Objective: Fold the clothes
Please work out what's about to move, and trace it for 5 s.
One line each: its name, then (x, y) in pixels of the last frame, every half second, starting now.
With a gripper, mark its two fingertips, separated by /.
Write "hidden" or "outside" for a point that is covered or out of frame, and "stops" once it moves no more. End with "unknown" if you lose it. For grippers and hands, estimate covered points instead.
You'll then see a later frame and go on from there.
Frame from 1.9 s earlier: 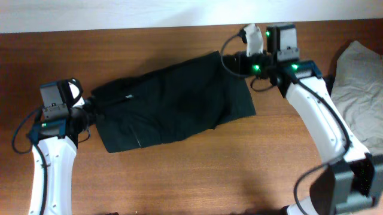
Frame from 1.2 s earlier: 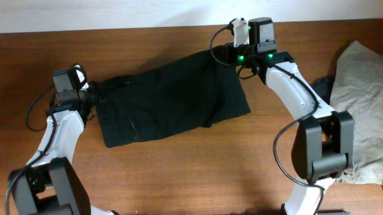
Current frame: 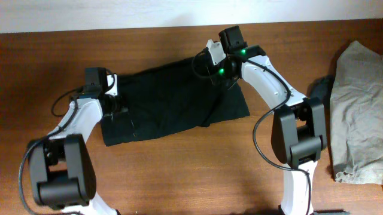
black shorts: (174, 100) (174, 100) (174, 100) (173, 99) (175, 98) (176, 97) (176, 97) (189, 94) (209, 88) (202, 88) (186, 92)
robot's left gripper: (123, 104)/(123, 104) (122, 106)/(122, 106) (122, 106)/(122, 106) (121, 106)/(121, 106) (118, 106)/(118, 106) (117, 106)/(117, 106) (117, 106)/(117, 106) (118, 106)/(118, 106) (92, 65)/(92, 65) (93, 80)/(93, 80) (97, 84)/(97, 84)
robot's right gripper: (208, 77)/(208, 77) (231, 88)/(231, 88) (221, 114)/(221, 114) (230, 113)/(230, 113) (247, 112)/(247, 112) (242, 83)/(263, 83) (226, 86)/(242, 85) (215, 90)/(216, 90) (261, 59)/(262, 59) (209, 71)/(210, 71) (178, 88)/(178, 88)

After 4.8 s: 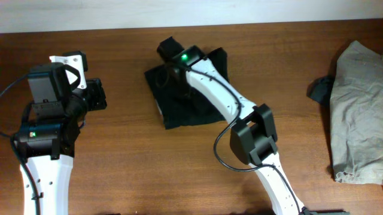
black shorts: (189, 91) (178, 93) (178, 94) (179, 94) (180, 93) (180, 93) (176, 90) (169, 85) (168, 86) (172, 79) (173, 83)
robot's left gripper: (95, 82)/(95, 82) (98, 87)/(98, 87) (115, 106)/(115, 106) (143, 106)/(143, 106) (155, 107)/(155, 107) (155, 107)/(155, 107) (155, 107)/(155, 107) (160, 109)/(160, 109) (160, 109)/(160, 109) (158, 109)/(158, 109) (150, 106)/(150, 106)
robot's right gripper: (190, 86)/(190, 86) (157, 100)/(170, 91) (136, 102)/(147, 96) (195, 66)/(208, 64) (205, 79)/(221, 79) (204, 75)/(205, 75) (184, 54)/(185, 54) (156, 58)/(156, 58) (145, 74)/(153, 70) (182, 55)/(201, 50) (174, 101)/(193, 101)

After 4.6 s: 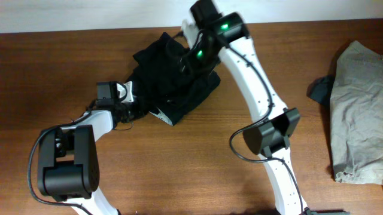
black shorts: (172, 79) (173, 84) (173, 88) (174, 89) (174, 88) (174, 88) (174, 88) (174, 88) (177, 90) (173, 86) (141, 82)
robot's left gripper: (152, 107)/(152, 107) (150, 106)/(150, 106) (148, 100)/(148, 100) (152, 100)/(152, 100) (124, 98)/(142, 87) (135, 109)/(150, 98) (146, 102)/(160, 94) (151, 99)/(164, 92) (161, 97)/(166, 94) (158, 94)/(158, 94) (124, 61)/(124, 61)
robot's right gripper: (178, 73)/(197, 65) (174, 101)/(190, 102) (181, 112)/(181, 112) (171, 116)/(179, 116) (210, 57)/(210, 57) (205, 69)/(205, 69) (186, 84)/(186, 84) (175, 91)/(175, 91) (173, 92)/(173, 92) (203, 47)/(203, 47) (217, 49)/(217, 49)

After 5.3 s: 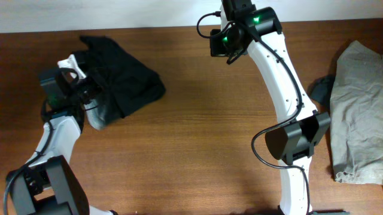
black shorts: (119, 81) (152, 91) (162, 98) (164, 102) (166, 107) (166, 107) (166, 107) (162, 109) (164, 105) (92, 53) (80, 54)
robot's left gripper: (114, 68)/(114, 68) (152, 69)/(152, 69) (156, 97)/(156, 97) (144, 105)/(159, 100) (115, 106)/(129, 94) (117, 123)/(133, 110) (131, 115)/(143, 107) (138, 113)/(149, 106) (147, 109)/(148, 109) (85, 52)/(86, 52) (29, 54)/(29, 53)
robot's right gripper: (216, 50)/(216, 50) (226, 48)/(226, 48) (229, 49)/(229, 49) (186, 77)/(187, 77) (192, 78)/(192, 78) (206, 78)/(206, 78) (204, 87)/(204, 87) (184, 95)/(184, 95) (190, 97)/(190, 97) (232, 39)/(232, 39) (231, 39)/(231, 39)

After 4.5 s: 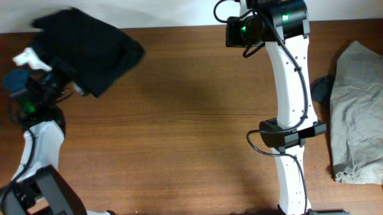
black shorts: (87, 50) (80, 54) (72, 59) (65, 63) (61, 66) (59, 67) stops
robot's left gripper: (79, 50)/(79, 50) (28, 55)/(28, 53) (52, 59)/(53, 58) (55, 67)/(55, 66) (56, 88)/(55, 66) (35, 115)/(42, 85) (65, 81)/(103, 84) (116, 90)/(148, 105) (131, 100)/(157, 114) (129, 103)/(156, 117) (111, 129)/(144, 139)
robot's right gripper: (232, 38)/(232, 38) (231, 39)/(231, 39) (231, 38)/(231, 38) (231, 38)/(231, 38) (231, 38)/(231, 38) (224, 41)/(224, 41) (237, 33)/(237, 33) (256, 96)/(256, 96) (251, 138)/(285, 133) stops

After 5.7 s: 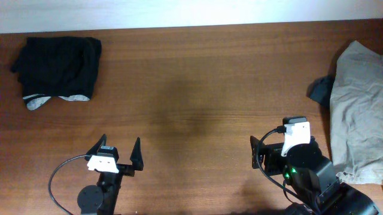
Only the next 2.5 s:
robot's right gripper: (252, 138)/(286, 133) (252, 139)/(286, 134) (259, 136)/(285, 135) (256, 140)/(281, 139) (256, 140)/(281, 139) unknown

